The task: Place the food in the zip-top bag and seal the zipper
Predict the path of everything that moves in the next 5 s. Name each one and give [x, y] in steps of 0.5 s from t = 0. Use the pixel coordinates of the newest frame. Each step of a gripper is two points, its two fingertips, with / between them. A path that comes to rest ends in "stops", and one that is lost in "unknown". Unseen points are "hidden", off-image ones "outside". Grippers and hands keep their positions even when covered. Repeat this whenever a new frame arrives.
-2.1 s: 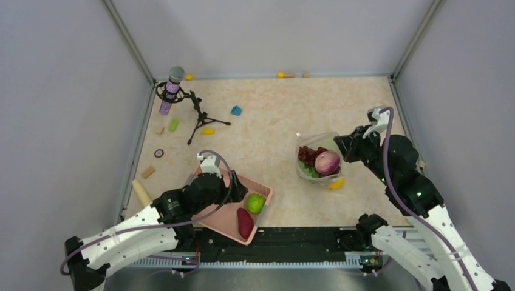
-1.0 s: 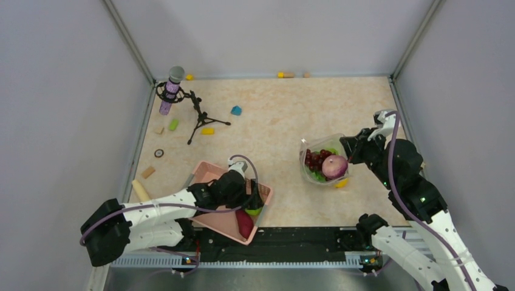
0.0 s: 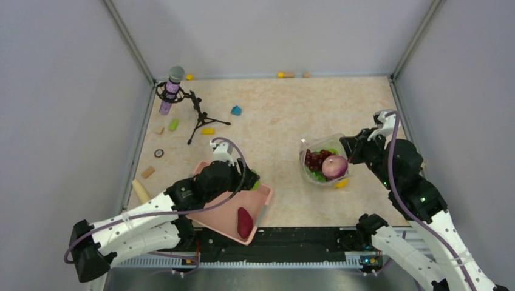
green apple: [250, 181] [276, 157] [307, 152] [317, 150] [315, 153] [311, 159] stops
dark red sweet potato: [245, 223] [245, 223] [245, 223] [245, 223] [245, 223] [245, 223] [245, 223] [245, 223] [244, 223] [245, 215] [252, 197]
robot's left gripper: [245, 176]/[258, 176] [266, 147]/[280, 150] [310, 144]/[320, 155] [317, 141]/[330, 151] [311, 138]/[335, 152] [292, 150]/[314, 165] [245, 176]/[269, 181] [222, 204]/[245, 204] [233, 219]/[252, 220] [241, 222]/[253, 223] [248, 190]/[260, 190]

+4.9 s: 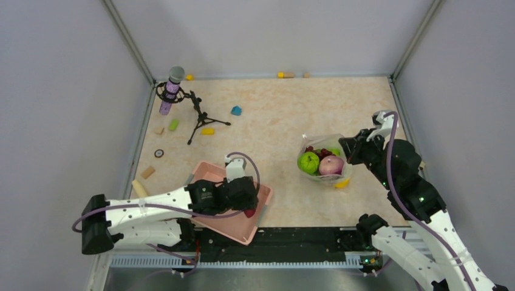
clear zip-top bag: [325, 160] [325, 160] [325, 160] [325, 160] [325, 160] [325, 160] [325, 160] [323, 157] [320, 146] [320, 140] [319, 138]
green apple: [310, 162] [308, 162] [308, 164] [308, 164] [308, 164] [308, 164] [308, 164] [308, 161] [312, 153] [319, 152] [324, 152]
dark red sweet potato: [249, 202] [269, 165] [315, 140] [323, 145] [318, 153] [315, 156] [314, 157] [316, 152] [320, 140] [315, 138] [309, 137]
red onion: [332, 165] [331, 166] [331, 166] [331, 166] [331, 166] [331, 166] [331, 166] [330, 162] [331, 152] [329, 138] [325, 130]
yellow lemon: [340, 182] [340, 182] [340, 182] [340, 182] [340, 182] [340, 182] [340, 182] [337, 180] [324, 171] hidden hidden
robot's left gripper: [245, 199]/[257, 199] [262, 163]/[274, 165] [308, 139]/[320, 146] [316, 142]/[327, 150] [310, 140]/[332, 155] [288, 141]/[312, 156] [284, 150]/[302, 157] [300, 152]/[300, 152] [305, 134]/[305, 134] [291, 136]/[291, 136] [318, 145]/[334, 149]
robot's right gripper: [341, 138]/[341, 138] [340, 138]/[340, 138] [339, 138]/[339, 138] [339, 138]/[339, 138] [339, 138]/[339, 138] [339, 138]/[339, 138] [339, 138]/[339, 138] [337, 138]/[337, 138] [336, 114]/[336, 114] [315, 107]/[315, 107] [310, 105]/[310, 105]

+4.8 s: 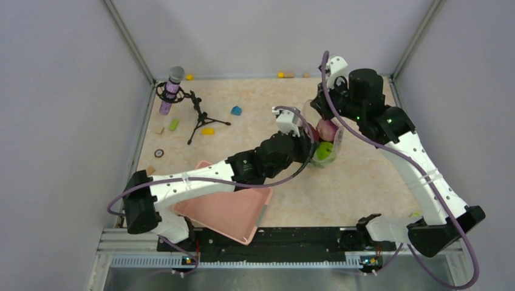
clear zip-top bag: [321, 137] [316, 140] [313, 141] [313, 141] [314, 141] [314, 141] [313, 139] [317, 141] [317, 141] [317, 142] [314, 145]
dark red sweet potato: [311, 136] [305, 140] [300, 142] [300, 142] [301, 144] [301, 146] [298, 145] stops
red onion: [327, 129] [322, 132] [318, 133] [318, 133] [318, 134] [318, 135] [317, 131] [317, 133] hidden hidden hidden
robot's left gripper: [316, 142]/[319, 142] [296, 151]/[316, 169] [268, 137]/[282, 155] [287, 134]/[294, 146] [294, 137]/[298, 146] [298, 140]/[298, 140] [293, 134]/[293, 134] [293, 136]/[293, 136] [293, 138]/[293, 138] [294, 138]/[298, 147] [298, 143]/[298, 143]
robot's right gripper: [311, 102]/[311, 102] [311, 107]/[311, 107] [307, 109]/[307, 109] [309, 108]/[309, 108] [309, 111]/[309, 111] [306, 114]/[316, 109] [302, 142]/[306, 119] [293, 140]/[293, 133] [292, 139]/[293, 136] stops

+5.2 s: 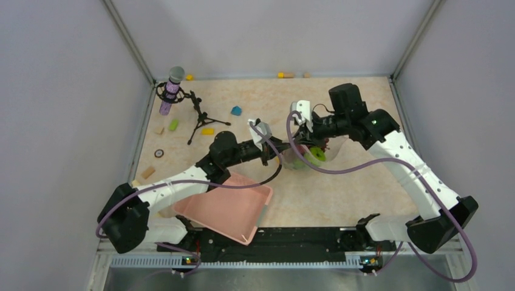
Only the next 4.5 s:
clear zip-top bag: [311, 146] [294, 149] [287, 146] [286, 144] [293, 141] [334, 126] [361, 116] [361, 117] [365, 118] [366, 118]
green apple: [316, 154] [303, 150] [296, 146] [293, 142] [301, 138] [349, 121] [383, 113] [387, 121] stops
dark red sweet potato: [296, 149] [283, 144] [280, 134] [276, 131] [285, 129] [342, 127] [380, 125] hidden hidden hidden
red onion: hidden [303, 132] [299, 128] [295, 125] [304, 121] [353, 123] [385, 125] hidden [388, 136] [388, 136]
bunch of dark grapes: [319, 145] [279, 153] [275, 150] [273, 148] [281, 144] [332, 134] [367, 128] [368, 132] stops
yellow lemon: [282, 161] [272, 164] [269, 164] [269, 165] [275, 163] [311, 133] [335, 115] [339, 119] stops
robot's left gripper: [290, 143]/[290, 143] [272, 139]/[272, 139] [259, 134]/[259, 134] [251, 132]/[251, 132] [237, 124]/[259, 131] [231, 129]/[252, 135] [233, 136]/[255, 141] [230, 139]/[251, 142] [211, 153]/[233, 149] [209, 164]/[230, 162]
robot's right gripper: [293, 140]/[293, 140] [296, 134]/[296, 134] [307, 127]/[307, 127] [325, 119]/[325, 119] [328, 113]/[329, 113] [358, 106]/[358, 106] [394, 129]/[394, 129] [375, 136]/[391, 148] [361, 145]/[380, 157] [358, 149]/[377, 158]

